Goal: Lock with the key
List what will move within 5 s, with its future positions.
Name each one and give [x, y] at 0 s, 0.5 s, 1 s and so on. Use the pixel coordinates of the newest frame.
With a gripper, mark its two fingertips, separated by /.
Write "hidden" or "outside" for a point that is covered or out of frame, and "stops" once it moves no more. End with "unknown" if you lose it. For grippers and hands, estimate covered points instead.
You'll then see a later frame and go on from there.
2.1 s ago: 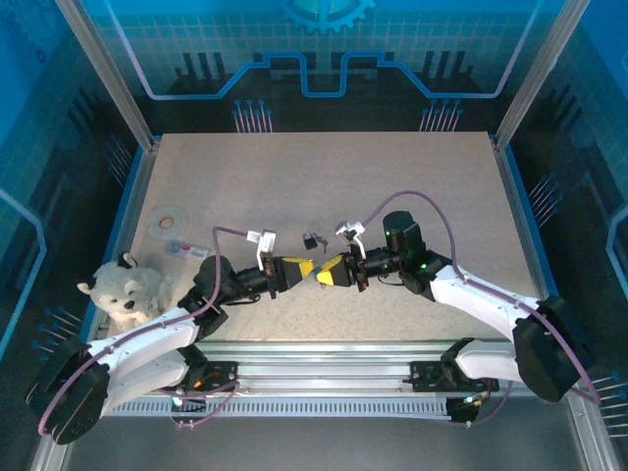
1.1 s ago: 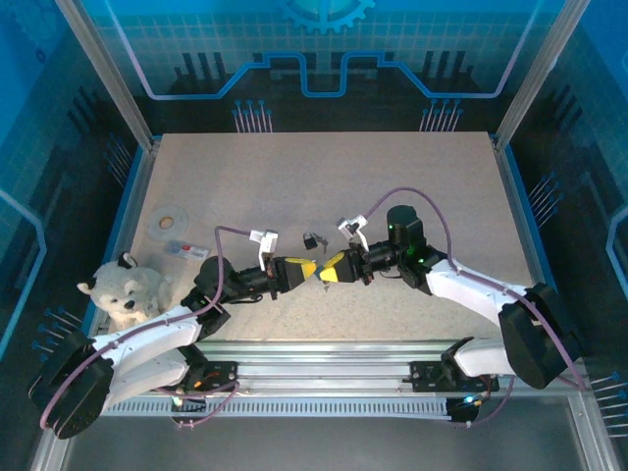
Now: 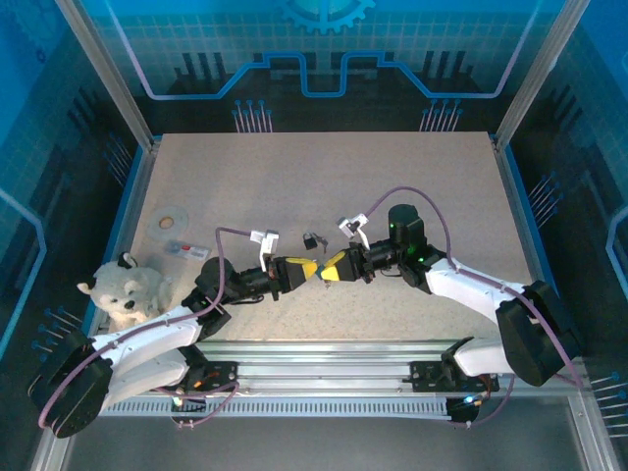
blue padlock: [320, 269] [321, 267] [322, 266] [323, 266] [325, 265] [327, 262] [329, 255] [328, 258] [327, 265] [321, 267] [316, 266]
small silver keys on a ring: [328, 284] [329, 283] [330, 282] [331, 281] [333, 280] [335, 276] [338, 269] [337, 274] [335, 281] [331, 283] [325, 283]
robot's left gripper: [317, 267]/[317, 267] [319, 266]/[319, 266] [320, 265]/[320, 265] [321, 265]/[321, 265] [323, 264]/[323, 264] [326, 263]/[326, 263] [328, 256]/[328, 256] [327, 256]/[327, 256] [325, 265]/[326, 269] [322, 268]/[326, 280] [307, 265]/[315, 279]
robot's right gripper: [324, 271]/[324, 271] [325, 270]/[325, 270] [326, 269]/[326, 269] [327, 268]/[327, 268] [328, 267]/[328, 267] [331, 264]/[331, 264] [333, 256]/[333, 256] [333, 256]/[333, 256] [330, 268]/[330, 268] [328, 272]/[328, 272] [323, 269]/[323, 269]

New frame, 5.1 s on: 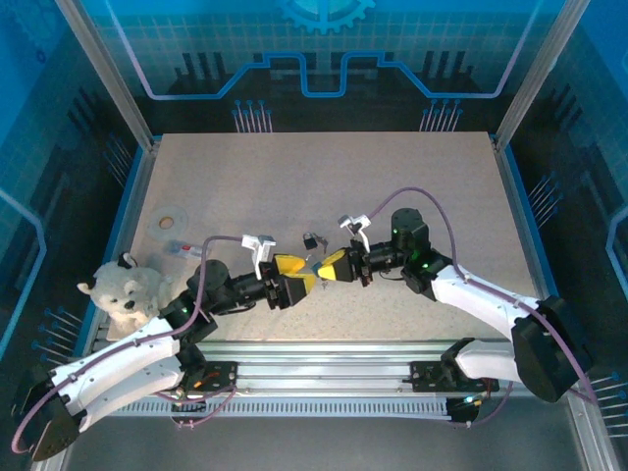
robot's left gripper: [304, 262]/[314, 277] [299, 256]/[309, 265] [306, 260]/[313, 266] [307, 263]/[311, 267] [306, 263]/[309, 265] [306, 264]/[306, 264] [307, 267]/[307, 267] [310, 268]/[310, 268] [312, 265]/[312, 265] [315, 264]/[315, 264] [317, 261]/[317, 261]

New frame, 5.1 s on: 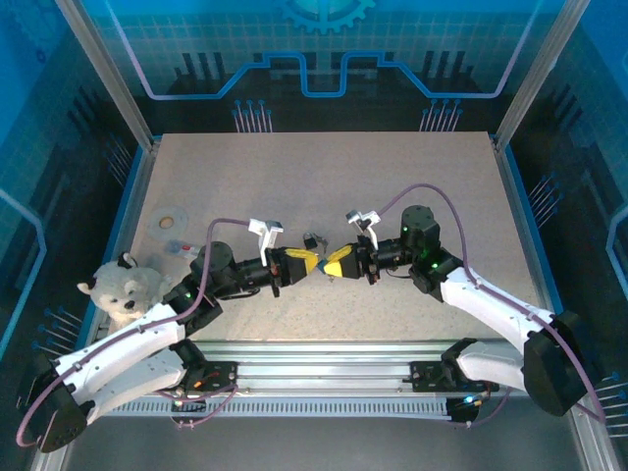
blue padlock: [321, 264] [322, 259] [322, 252] [324, 249] [326, 249] [326, 253] [323, 255] [321, 261] [321, 270] [328, 266] [338, 254]
small silver keys on a ring: [331, 277] [332, 274] [332, 264] [333, 258] [336, 260] [337, 262] [335, 261] [334, 264] [334, 270] [341, 269] [349, 256]
robot's left gripper: [318, 261]/[318, 261] [319, 256]/[319, 256] [320, 248]/[320, 248] [322, 246]/[322, 246] [325, 247]/[325, 247] [326, 251]/[326, 251] [321, 255]/[321, 255] [317, 275]/[317, 275] [315, 275]/[315, 275] [321, 271]/[321, 271] [331, 259]/[331, 259]
robot's right gripper: [327, 264]/[327, 264] [328, 259]/[328, 259] [327, 250]/[327, 250] [329, 247]/[329, 247] [331, 247]/[331, 247] [331, 251]/[331, 251] [330, 253]/[330, 252] [333, 234]/[333, 232] [344, 229]/[347, 223] [357, 234]/[362, 230] [359, 243]/[363, 239]

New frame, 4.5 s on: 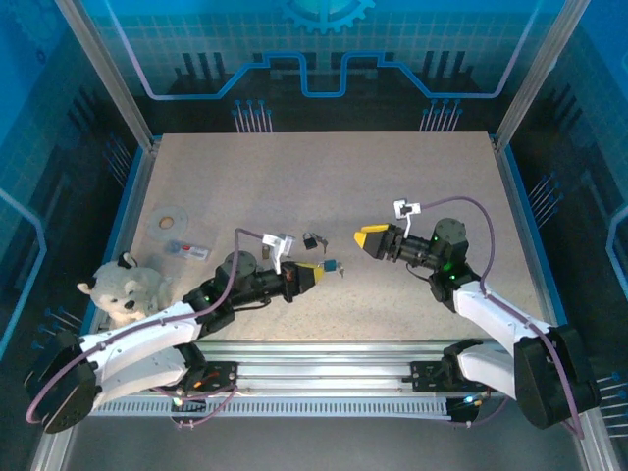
blue padlock: [328, 266] [338, 254] [339, 252] [339, 250] [339, 249] [339, 249] [338, 248] stops
small silver keys on a ring: [341, 269] [349, 256] [352, 253] [351, 251] [352, 251] [352, 251] [351, 250] [350, 251] [350, 251] [350, 249] [354, 246]
robot's left gripper: [321, 270]/[321, 270] [331, 259]/[331, 259] [333, 256]/[333, 256] [333, 254]/[333, 254] [333, 252]/[333, 252] [334, 254]/[334, 254] [332, 251]/[332, 251] stops
robot's right gripper: [357, 234]/[362, 230] [359, 244]/[363, 239] [358, 245]/[361, 242] [355, 246]/[357, 244] [354, 247]/[354, 245] [352, 246]/[352, 244] [351, 247]/[350, 246] [349, 247]/[348, 246] [348, 248]/[348, 248] [349, 247]/[349, 247] [353, 242]/[353, 242]

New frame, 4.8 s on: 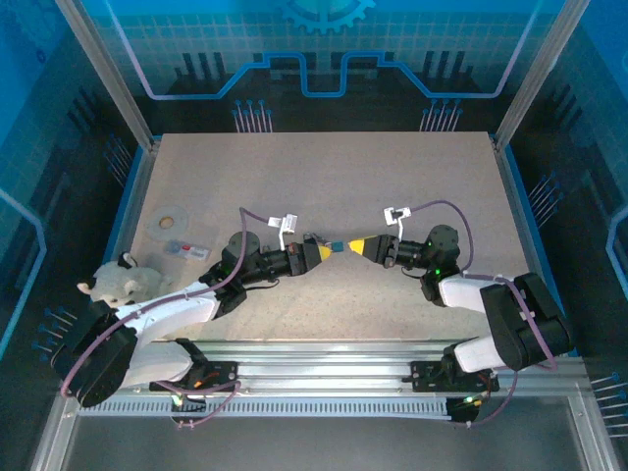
blue padlock: [335, 247] [332, 248] [330, 250] [333, 247] [341, 241] [349, 235] [362, 236] [369, 240] [372, 244] stops
small silver keys on a ring: [350, 247] [360, 243] [369, 239] [383, 237] [400, 235] [417, 234] stops
robot's left gripper: [329, 251]/[329, 251] [328, 252]/[328, 252] [325, 256]/[325, 256] [322, 252]/[322, 252] [330, 246]/[330, 246] [344, 239]/[344, 239] [357, 237]/[357, 237] [364, 244]/[364, 244] [367, 246]/[367, 246] stops
robot's right gripper: [352, 244]/[352, 244] [358, 239]/[358, 239] [370, 237]/[370, 237] [385, 236]/[385, 236] [407, 235]/[407, 235] [422, 235]/[422, 235] stops

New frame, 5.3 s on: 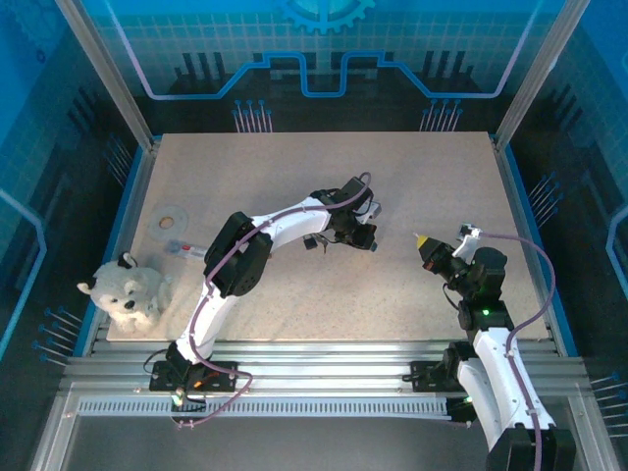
small silver keys on a ring: [418, 235] [417, 235] [417, 235] [417, 235] [417, 236] [416, 238] [413, 242] [407, 246] [402, 242] [401, 239] [395, 241]
robot's left gripper: [368, 246]/[368, 246] [366, 244]/[370, 245] [367, 242]/[371, 244] [366, 236]/[372, 238] [357, 227]/[370, 232] [343, 196]/[373, 210] [297, 208]/[332, 217] [267, 229]/[302, 233] [264, 234]/[299, 238] stops
robot's right gripper: [422, 238]/[422, 238] [421, 238]/[421, 238] [421, 238]/[421, 238] [421, 238]/[421, 238] [420, 239]/[420, 239] [419, 240]/[419, 240] [416, 242]/[416, 242] [411, 247]/[411, 247] [406, 244]/[406, 244] [405, 241]/[405, 241] [399, 243]/[399, 243]

